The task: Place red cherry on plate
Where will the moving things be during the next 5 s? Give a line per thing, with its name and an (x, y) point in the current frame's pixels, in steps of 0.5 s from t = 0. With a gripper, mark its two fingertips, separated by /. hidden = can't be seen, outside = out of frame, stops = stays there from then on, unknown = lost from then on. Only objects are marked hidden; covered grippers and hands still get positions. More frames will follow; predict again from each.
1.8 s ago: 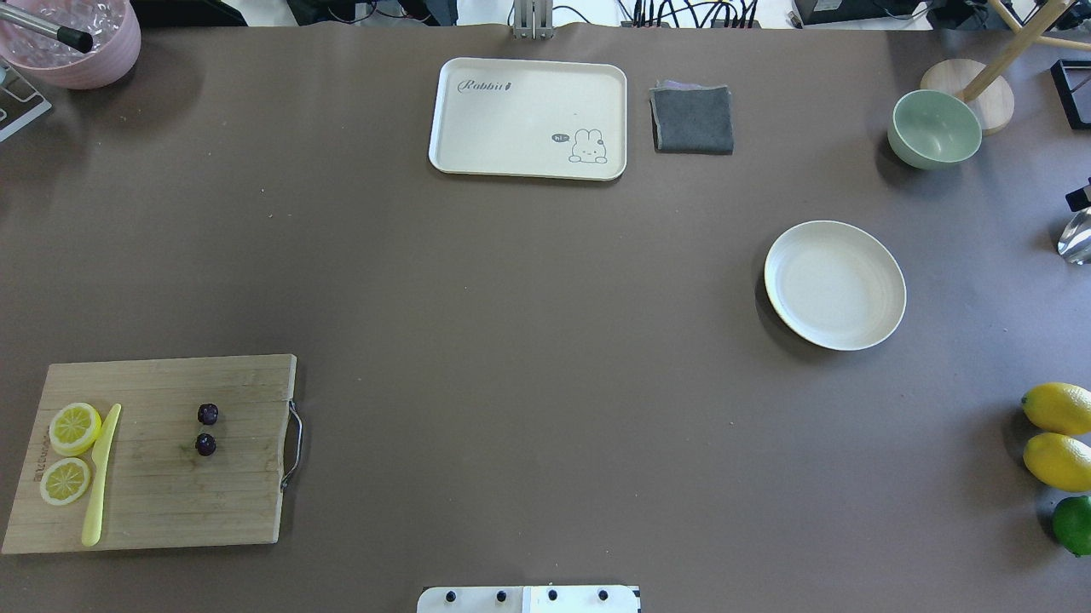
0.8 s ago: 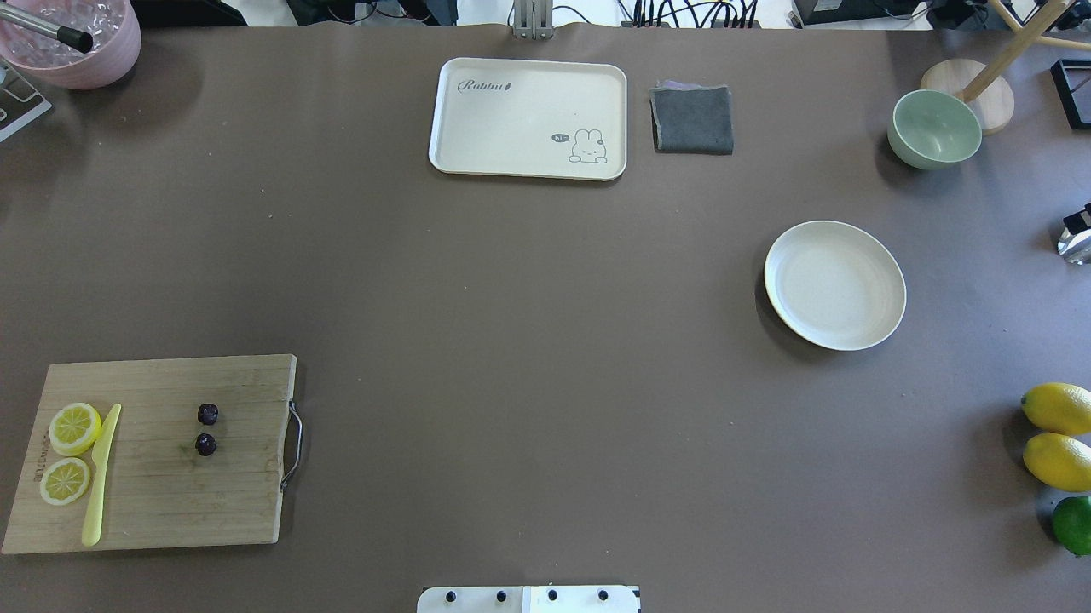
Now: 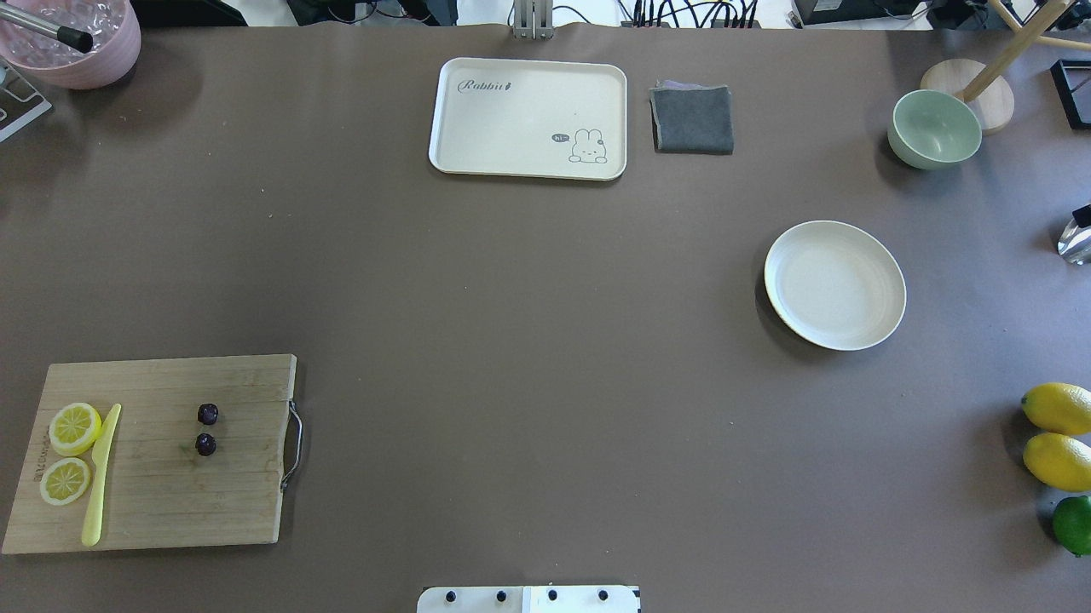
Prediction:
cream round plate: (835, 284) (835, 284) (835, 284) (835, 284) (835, 284) (835, 284) (835, 284) (831, 282) (806, 271) (702, 290) (593, 315)
robot's left gripper: outside outside outside outside outside outside outside/(19, 297) outside/(40, 296) (15, 318)/(78, 300) (91, 370)/(160, 353) (130, 402)/(197, 392)
robot's right gripper: (1080, 220)/outside outside outside outside outside (996, 262)/(1042, 255) (900, 266)/(939, 261) (878, 268)/(901, 266) (867, 260)/(869, 260) (781, 256)/(783, 256) (669, 314)/(671, 315)

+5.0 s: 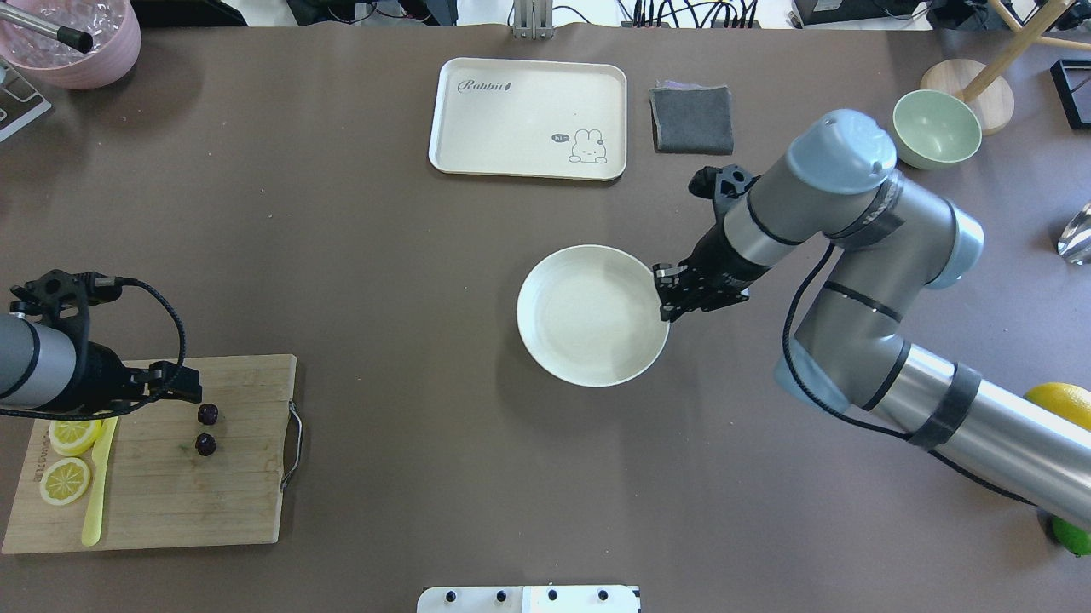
cream round plate: (593, 315) (565, 342) (537, 368) (523, 377) stops
pair of dark red cherries: (205, 429) (205, 429) (205, 429) (207, 429) (213, 429) (287, 413) (394, 388) (447, 379) (484, 373) (518, 368) (518, 368)
robot's left gripper: (130, 402)/(197, 392) (170, 405)/(228, 399) (187, 405)/(232, 401) (197, 409)/(235, 406) (209, 409)/(222, 408) (237, 401)/(244, 401) (382, 362)/(390, 360) (480, 353)/(487, 351) (508, 353)/(514, 352) (467, 331)/(515, 316) (268, 284)/(338, 280)
robot's right gripper: (669, 314)/(671, 315) (614, 355)/(616, 355) (599, 374)/(601, 374) (597, 377)/(599, 377) (588, 350)/(613, 353) (643, 281)/(703, 294) (763, 247)/(820, 256) (844, 261)/(899, 261) (850, 264)/(905, 263) (848, 264)/(903, 263) (876, 234)/(933, 235)

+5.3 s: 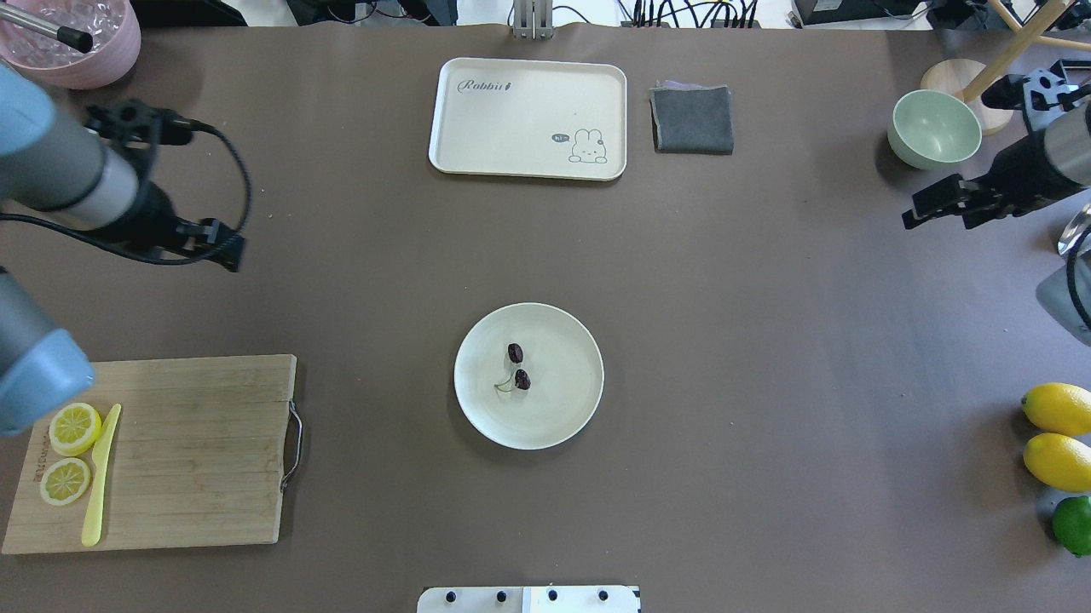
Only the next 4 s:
robot's left gripper: (112, 244)/(184, 257) outside outside outside outside outside outside stops
robot's right gripper: (927, 223)/(983, 221) (1072, 235)/outside outside outside stops

